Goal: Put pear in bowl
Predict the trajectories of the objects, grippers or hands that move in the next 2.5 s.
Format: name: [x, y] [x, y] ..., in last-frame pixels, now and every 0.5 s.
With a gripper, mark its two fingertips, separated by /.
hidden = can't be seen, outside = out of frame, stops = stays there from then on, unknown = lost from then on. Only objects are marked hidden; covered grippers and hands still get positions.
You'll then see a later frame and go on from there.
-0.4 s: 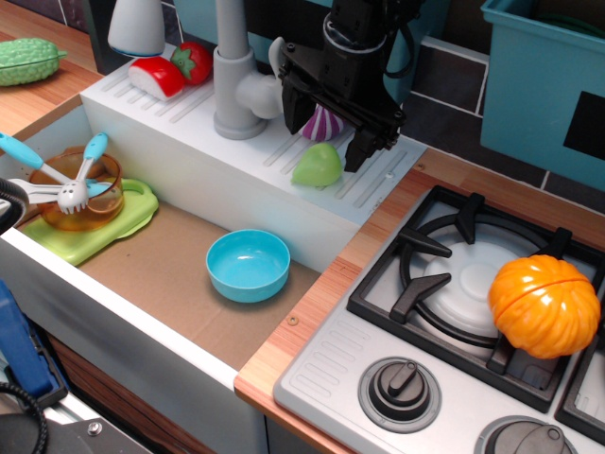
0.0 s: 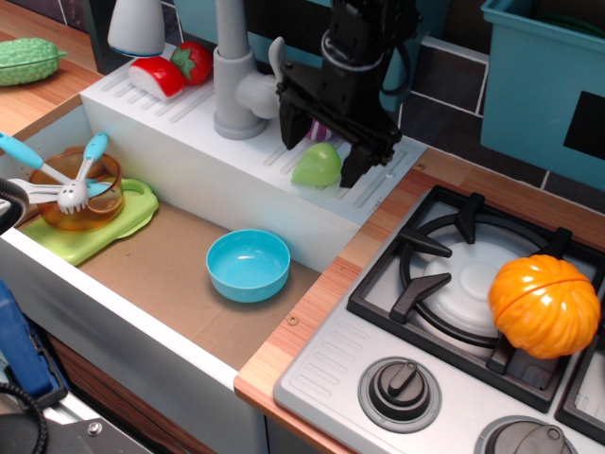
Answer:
green toy pear: [318, 166] [318, 166] [318, 166] [316, 165] [312, 176] [308, 187]
black robot gripper: [289, 149]/[346, 187] [299, 149]/[352, 190] [292, 158]/[343, 198] [293, 163]/[335, 194] [291, 175]/[331, 203] [286, 187]/[329, 216]

